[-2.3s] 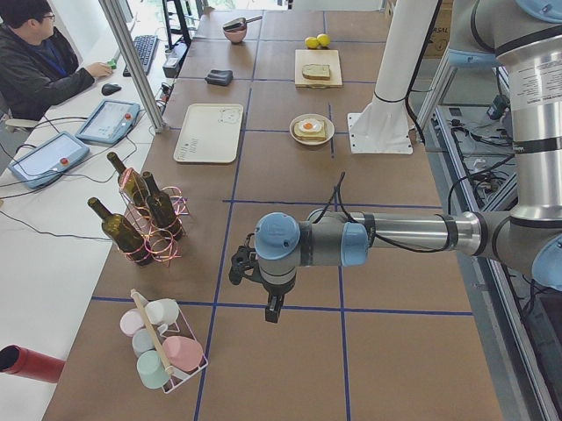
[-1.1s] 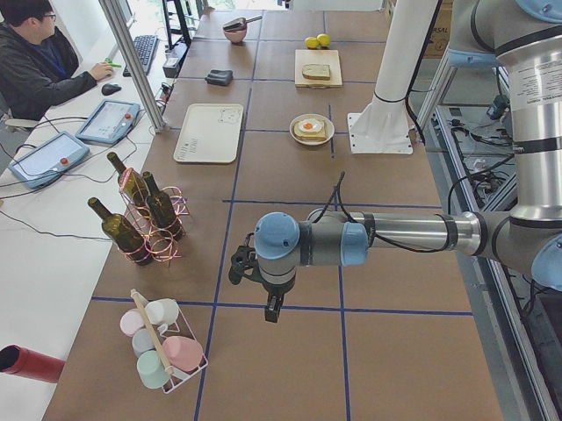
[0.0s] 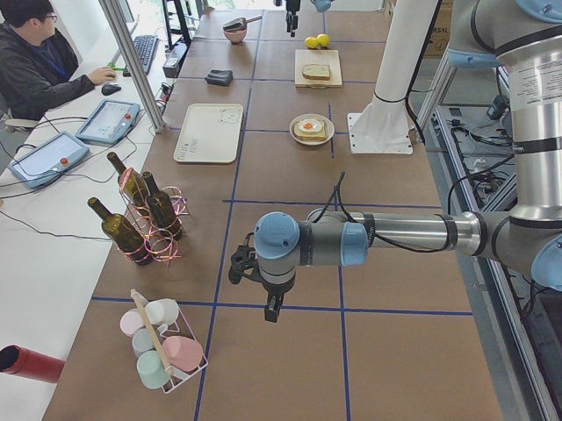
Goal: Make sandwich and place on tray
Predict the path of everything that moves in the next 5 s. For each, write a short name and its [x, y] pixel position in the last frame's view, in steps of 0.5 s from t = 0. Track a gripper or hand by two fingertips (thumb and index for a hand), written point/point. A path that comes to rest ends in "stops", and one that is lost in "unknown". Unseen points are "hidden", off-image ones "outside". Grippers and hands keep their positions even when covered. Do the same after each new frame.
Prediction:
plain bread slice: [316, 72] [316, 72] [316, 72] [316, 72] [316, 72] [316, 72] [316, 72] [316, 72] [316, 73] [316, 74] [310, 87]
hand on the left: [111, 71]/[117, 75] [112, 71]/[118, 75] [112, 71]/[119, 75] [112, 71]/[119, 75] [112, 68]/[119, 72] [129, 67]/[138, 72] [138, 69]/[147, 73] [131, 70]/[140, 74] outside outside outside
robot's right gripper: [294, 38]/[290, 34] [305, 50]/[303, 46] [310, 63]/[309, 59] [314, 69]/[313, 66] [314, 68]/[314, 66] [315, 68]/[314, 66] [316, 69]/[315, 67] [316, 68]/[316, 68] [316, 68]/[316, 67] [315, 68]/[315, 67] [308, 79]/[308, 78]

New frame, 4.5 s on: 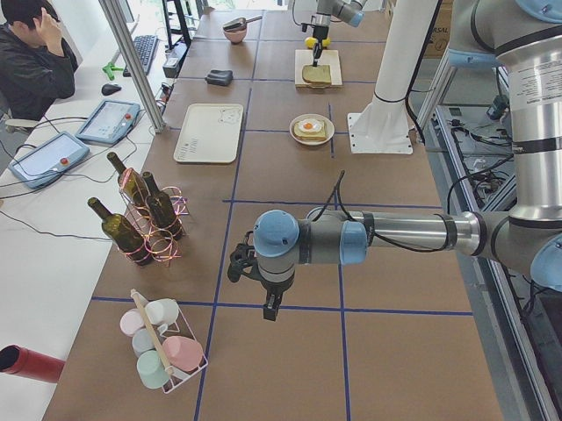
plain bread slice: [316, 75] [309, 88] [308, 104] [310, 121] stops
hand on the left: outside outside outside outside outside [6, 38]/[11, 32] [38, 55]/[44, 57] [55, 67]/[62, 74] [49, 72]/[56, 78] [43, 76]/[50, 82] [53, 80]/[58, 85]
hand on the right: [37, 22]/[43, 10] [44, 21]/[52, 10] [46, 22]/[52, 13] [46, 25]/[48, 17] [57, 45]/[61, 43] [67, 64]/[74, 68] [61, 62]/[66, 68] [59, 63]/[62, 70] [60, 68]/[64, 75] [62, 72]/[66, 80] [68, 67]/[67, 76]
robot's left gripper: [273, 313]/[282, 281] [273, 313]/[282, 281] [273, 313]/[282, 281] [273, 313]/[282, 281] [273, 313]/[282, 281] [273, 313]/[282, 281] [272, 312]/[281, 280] [262, 306]/[273, 274] [238, 287]/[252, 258] [218, 265]/[236, 238] [235, 218]/[251, 195]
robot's right gripper: [315, 68]/[315, 68] [308, 80]/[307, 80] [304, 101]/[304, 101] [308, 113]/[308, 112] [309, 115]/[309, 114] [308, 115]/[308, 114] [299, 107]/[297, 101] [275, 80]/[272, 71] [268, 37]/[262, 29] [285, 13]/[279, 6] [292, 10]/[288, 4]

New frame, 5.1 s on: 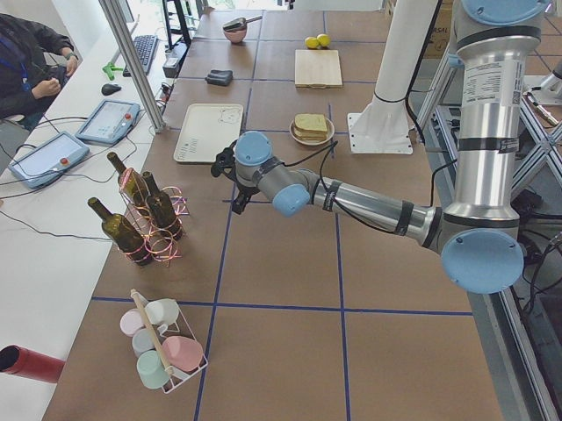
plain bread slice: [310, 124] [310, 124] [310, 124] [310, 124] [310, 124] [310, 124] [306, 120] [298, 117] [264, 110] [244, 114] [224, 117]
white round plate: [312, 130] [312, 130] [312, 130] [312, 130] [312, 130] [312, 130] [307, 126] [299, 123] [266, 117] [245, 121] [224, 126]
bread slice with fried egg: [310, 130] [310, 130] [310, 130] [310, 130] [310, 130] [310, 130] [306, 126] [298, 123] [264, 116] [243, 121] [223, 125]
hand on the right: [69, 66]/[68, 75] [64, 69]/[68, 75] [59, 71]/[68, 75] [58, 72]/[68, 75] [58, 71]/[68, 75] [58, 71]/[68, 75] [58, 72]/[68, 76] [59, 72]/[68, 77] stops
robot's left gripper: [241, 209]/[255, 187] [270, 174]/[277, 152] [291, 159]/[294, 141] [303, 152]/[304, 137] [310, 152]/[310, 141] [311, 148]/[311, 145] [311, 143]/[311, 142] [296, 136]/[296, 135] [264, 130]/[264, 129] [225, 129]/[225, 129] [207, 135]/[207, 135]

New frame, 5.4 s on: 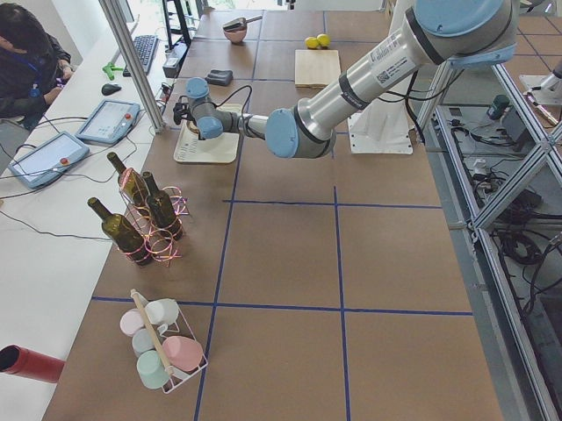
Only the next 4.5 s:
robot's left gripper: [206, 139]/[206, 138] [206, 143]/[207, 134] [204, 137]/[208, 119] [211, 140]/[217, 121] [212, 169]/[224, 149] [224, 249]/[237, 224] [254, 295]/[265, 266] [267, 304]/[274, 273] [262, 303]/[269, 272] [259, 303]/[267, 271]

